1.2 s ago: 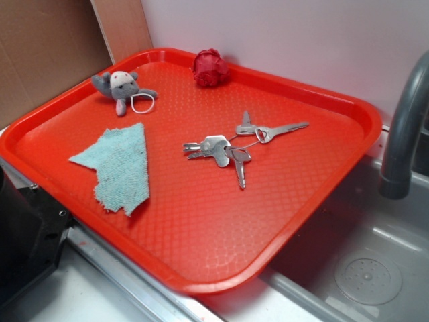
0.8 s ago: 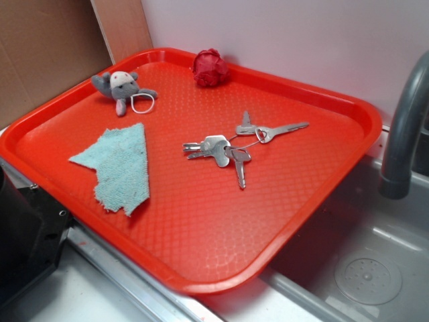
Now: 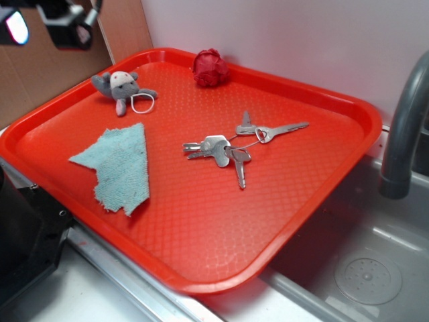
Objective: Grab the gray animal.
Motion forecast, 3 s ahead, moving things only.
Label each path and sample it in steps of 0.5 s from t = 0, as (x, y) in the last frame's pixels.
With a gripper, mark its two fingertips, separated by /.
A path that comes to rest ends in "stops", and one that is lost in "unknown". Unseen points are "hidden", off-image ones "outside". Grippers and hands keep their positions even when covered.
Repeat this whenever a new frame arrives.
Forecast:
gray plush animal: (122, 89) (123, 89) (127, 86) (131, 83) (114, 77) (63, 65) (30, 58)
robot's right gripper: (24, 44)/(76, 47) (34, 62)/(88, 61) (65, 80)/(114, 69) (115, 106)/(154, 88) (116, 101)/(145, 90) (52, 69)/(88, 67) (50, 39)/(83, 45)

